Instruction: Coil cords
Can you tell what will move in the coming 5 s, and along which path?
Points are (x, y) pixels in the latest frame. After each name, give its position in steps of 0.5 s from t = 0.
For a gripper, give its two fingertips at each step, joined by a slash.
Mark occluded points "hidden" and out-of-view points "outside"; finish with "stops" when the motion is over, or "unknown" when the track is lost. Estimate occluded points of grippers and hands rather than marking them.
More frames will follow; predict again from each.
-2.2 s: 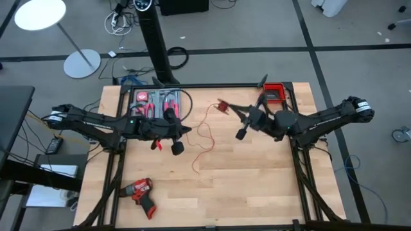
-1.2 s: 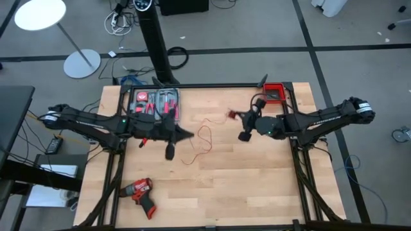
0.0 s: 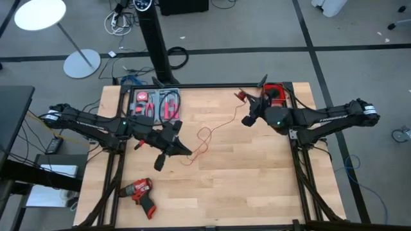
wire spool: (241, 96) (238, 126) (240, 133) (246, 132) (247, 116) (248, 90) (244, 97) (242, 110) (239, 111) (236, 112) (229, 114)
thin red wire: (208, 136) (200, 134) (197, 137) (199, 136) (203, 135) (209, 135) (209, 139) (201, 146) stops
robot's left gripper: (192, 153)/(192, 153) (182, 115)/(182, 115) (173, 114)/(173, 114) (170, 112)/(170, 112) (177, 130)/(177, 130) (189, 157)/(189, 157) (187, 165)/(187, 165) (184, 144)/(184, 144) (180, 120)/(180, 120) (187, 132)/(187, 137) (203, 131)/(205, 139)
robot's right gripper: (247, 96)/(247, 96) (242, 125)/(242, 125) (244, 130)/(244, 130) (253, 130)/(253, 130) (247, 113)/(247, 113) (254, 90)/(254, 90) (249, 97)/(249, 97) (246, 109)/(246, 109) (241, 139)/(241, 139) (241, 120)/(241, 120) (233, 108)/(233, 108)

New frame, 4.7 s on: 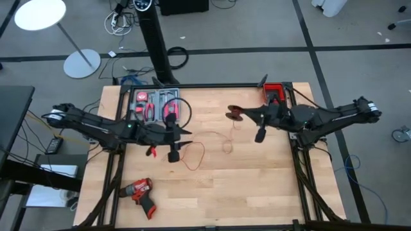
wire spool: (235, 113) (225, 115) (216, 116) (206, 118) (209, 116) (212, 116) (215, 120) (220, 112) (223, 111) (223, 122) (225, 126)
thin red wire: (203, 146) (201, 147) (198, 148) (196, 148) (196, 148) (196, 146) (195, 142) (198, 143) (199, 145) (196, 145) (196, 145)
robot's left gripper: (193, 134)/(193, 141) (206, 128)/(208, 136) (208, 123)/(210, 130) (206, 120)/(209, 126) (206, 128)/(206, 128) (202, 128)/(202, 128) (184, 123)/(184, 123) (203, 150)/(203, 150) (201, 149)/(201, 149) (186, 119)/(186, 119) (193, 140)/(193, 140)
robot's right gripper: (242, 110)/(242, 110) (227, 110)/(227, 110) (218, 114)/(218, 114) (213, 116)/(213, 116) (214, 116)/(214, 116) (217, 115)/(217, 115) (222, 117)/(222, 117) (227, 103)/(227, 103) (230, 114)/(230, 114) (227, 131)/(227, 131) (232, 113)/(232, 113)

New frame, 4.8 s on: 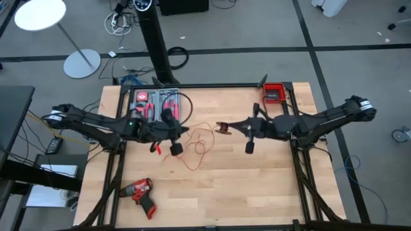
wire spool: (223, 128) (228, 123) (233, 117) (230, 129) (230, 109) (229, 95) (230, 91) (233, 109) (232, 130) (230, 128) (229, 126)
thin red wire: (195, 145) (197, 146) (199, 147) (196, 146) (199, 145) (201, 144) (203, 146) (206, 151) (199, 150) stops
robot's left gripper: (189, 129)/(189, 129) (197, 156)/(197, 156) (197, 164)/(197, 164) (188, 124)/(188, 124) (199, 145)/(199, 145) (204, 143)/(204, 143) (205, 160)/(205, 160) (197, 171)/(197, 171) (198, 132)/(198, 132) (192, 129)/(192, 129) (196, 141)/(196, 141)
robot's right gripper: (230, 124)/(230, 124) (236, 99)/(236, 99) (241, 110)/(241, 110) (235, 130)/(235, 130) (236, 106)/(236, 106) (233, 96)/(233, 95) (236, 88)/(236, 88) (238, 109)/(238, 109) (236, 133)/(236, 133) (233, 135)/(233, 135) (233, 126)/(233, 126)

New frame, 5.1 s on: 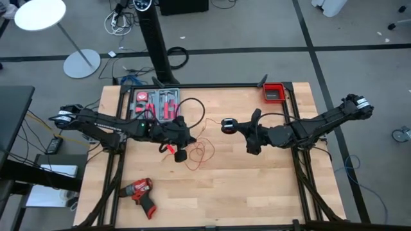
wire spool: (229, 126) (224, 124) (219, 122) (216, 120) (214, 118) (213, 117) (213, 118) (213, 118) (212, 115) (212, 113) (211, 110)
robot's left gripper: (196, 140)/(196, 141) (200, 129)/(201, 139) (205, 128)/(206, 138) (204, 124)/(205, 133) (203, 123)/(205, 132) (203, 122)/(206, 131) (204, 120)/(208, 128) (205, 123)/(205, 123) (210, 133)/(210, 133) (205, 121)/(205, 121) (212, 131)/(212, 131)
robot's right gripper: (233, 125)/(233, 125) (234, 123)/(234, 123) (224, 125)/(224, 125) (218, 124)/(218, 124) (220, 117)/(220, 117) (219, 117)/(219, 117) (218, 119)/(218, 119) (218, 119)/(218, 119) (219, 111)/(219, 111) (218, 114)/(218, 114) (217, 109)/(217, 109)

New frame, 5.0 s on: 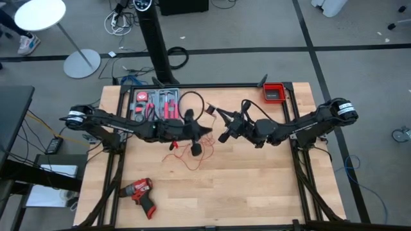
wire spool: (211, 110) (214, 112) (216, 116) (213, 125) (212, 116) (213, 111) (215, 108) (217, 106) (218, 119) (221, 123) (223, 115)
robot's left gripper: (212, 131)/(212, 131) (213, 134)/(213, 134) (199, 119)/(199, 119) (194, 114)/(194, 114) (203, 125)/(203, 125) (212, 136)/(212, 136) (214, 138)/(214, 138) (211, 134)/(211, 134) (204, 124)/(204, 124) (202, 119)/(202, 119) (205, 124)/(205, 124)
robot's right gripper: (217, 109)/(217, 109) (219, 111)/(219, 111) (221, 115)/(221, 115) (219, 125)/(219, 125) (218, 116)/(218, 116) (222, 99)/(222, 99) (224, 95)/(224, 95) (222, 107)/(222, 107) (221, 122)/(221, 122) (225, 127)/(225, 127) (228, 114)/(228, 114)

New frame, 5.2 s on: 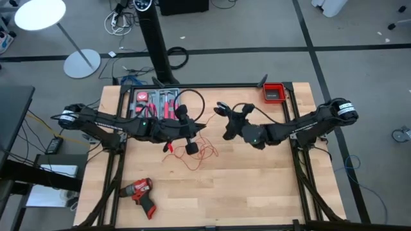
wire spool: (222, 109) (214, 105) (212, 111) (216, 116) (216, 121) (216, 116) (215, 115) (216, 115) (219, 115) (220, 117) (220, 119)
robot's left gripper: (206, 126)/(206, 126) (215, 130)/(215, 130) (214, 129)/(214, 129) (204, 120)/(204, 120) (200, 115)/(200, 115) (209, 120)/(209, 120) (211, 118)/(211, 118) (212, 116)/(214, 122) (205, 125)/(207, 131) stops
robot's right gripper: (226, 109)/(226, 109) (220, 103)/(220, 103) (217, 110)/(217, 110) (223, 116)/(223, 116) (222, 123)/(222, 123) (224, 114)/(224, 114) (222, 113)/(222, 113) (223, 113)/(223, 113) (227, 115)/(227, 115) stops

